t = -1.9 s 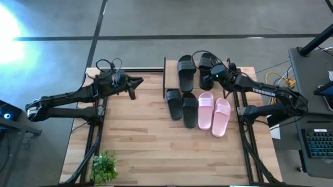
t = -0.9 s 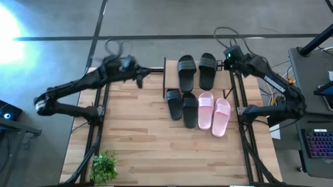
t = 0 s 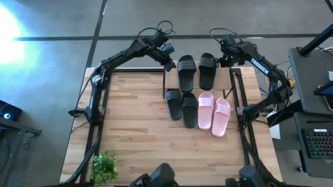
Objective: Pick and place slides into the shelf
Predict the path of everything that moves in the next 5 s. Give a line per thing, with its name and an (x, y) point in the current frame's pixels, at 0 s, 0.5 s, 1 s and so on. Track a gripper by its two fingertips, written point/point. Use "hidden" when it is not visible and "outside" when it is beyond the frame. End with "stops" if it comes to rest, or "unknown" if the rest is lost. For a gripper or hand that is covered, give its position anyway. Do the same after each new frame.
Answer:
large black slide: (207, 71) (206, 71) (200, 73) (199, 74) (201, 74) (205, 75) stops
robot's left gripper: (175, 66)/(175, 66) (173, 68)/(173, 68) (174, 66)/(174, 66) (168, 69)/(168, 69) (173, 72)/(173, 72) (176, 72)/(176, 72) (170, 79)/(170, 79) (175, 88)/(175, 88) (179, 85)/(179, 85) (174, 77)/(174, 77) (177, 72)/(177, 72)
robot's right gripper: (222, 66)/(222, 66) (214, 67)/(215, 67) (208, 67)/(208, 67) (211, 63)/(211, 63) (212, 65)/(213, 65) (214, 67)/(214, 67) (223, 74)/(223, 74) (219, 87)/(219, 86) (213, 89)/(213, 88) (218, 83)/(218, 83) (217, 80)/(218, 80)

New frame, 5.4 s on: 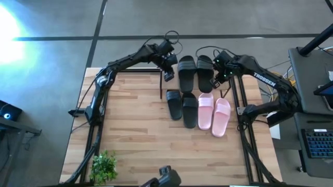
pink slide: (221, 117) (221, 117) (221, 117) (221, 117) (220, 117) (219, 117) (216, 116) (215, 115) (215, 115) (215, 115) (216, 110)
robot's left gripper: (174, 72)/(174, 72) (167, 82)/(167, 82) (157, 95)/(157, 95) (149, 98)/(149, 98) stops
robot's right gripper: (217, 80)/(217, 80) (222, 90)/(222, 90) (234, 115)/(235, 115) (233, 116)/(233, 116) (228, 110)/(228, 110) (222, 111)/(222, 111) (218, 107)/(218, 107) (225, 104)/(225, 104) (222, 131)/(222, 131) (218, 136)/(218, 136) (225, 125)/(225, 125)

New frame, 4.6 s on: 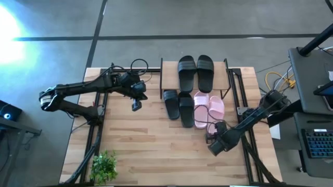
small black slide: (186, 110) (186, 110) (186, 110) (186, 109) (186, 108) (185, 105) stops
pink slide: (215, 115) (216, 109) stops
robot's left gripper: (148, 98)/(148, 98) (148, 98)/(148, 98) (146, 104)/(146, 104) (147, 113)/(147, 113) stops
robot's right gripper: (218, 135)/(218, 135) (224, 126)/(224, 126) (208, 133)/(208, 133) (195, 129)/(195, 129) (191, 125)/(191, 125) (190, 120)/(190, 120) (188, 122)/(188, 122) (180, 121)/(180, 121) (172, 121)/(172, 121) (167, 116)/(167, 115) (181, 121)/(181, 121)

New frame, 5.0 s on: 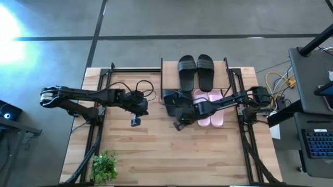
small black slide: (170, 100) (170, 100) (170, 100) (170, 92) (170, 91) (170, 90) stops
small black slide: (185, 103) (184, 97) (183, 96) (183, 96) (183, 91) (184, 87) stops
pink slide: (201, 108) (201, 108) (201, 108) (201, 108) (201, 108) (201, 108) (201, 108) (201, 108) (201, 108) (201, 104) (199, 89)
robot's right gripper: (181, 121)/(181, 121) (185, 113)/(185, 113) (180, 120)/(180, 120) (171, 112)/(171, 112) (176, 114)/(176, 114) (183, 104)/(183, 104) (174, 110)/(174, 110) (173, 104)/(174, 104) (190, 124)/(191, 124) (203, 127)/(203, 127) (199, 106)/(199, 106)

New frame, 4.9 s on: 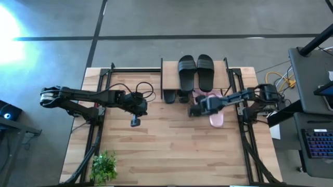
pink slide: (216, 108) (216, 108) (216, 108) (215, 96) (213, 89) stops
robot's left gripper: (148, 114)/(148, 114) (148, 114)/(148, 114) (148, 114)/(148, 114) (148, 114)/(148, 114) (148, 114)/(148, 114) (148, 114)/(148, 114) (148, 114)/(148, 114) (148, 114)/(148, 114) (148, 114)/(148, 114) (148, 114)/(148, 114) (149, 103)/(149, 103)
robot's right gripper: (200, 110)/(200, 110) (197, 120)/(197, 120) (217, 130)/(217, 130) (218, 112)/(218, 112) (215, 104)/(215, 104) (209, 108)/(209, 108) (201, 104)/(201, 104) (206, 109)/(206, 109) (211, 104)/(211, 104) (203, 115)/(203, 114) (192, 113)/(192, 113)

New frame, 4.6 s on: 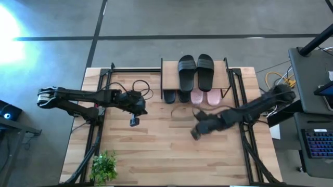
robot's left gripper: (148, 113)/(148, 113) (147, 101)/(147, 101) (143, 99)/(143, 99) (133, 100)/(133, 100) (132, 106)/(132, 106) (134, 110)/(134, 110) (135, 112)/(135, 112) stops
robot's right gripper: (195, 124)/(195, 124) (197, 101)/(197, 101) (191, 105)/(191, 105) (205, 104)/(205, 104) (211, 107)/(211, 107) (208, 113)/(208, 112) (213, 124)/(213, 124) (210, 118)/(210, 118) stops

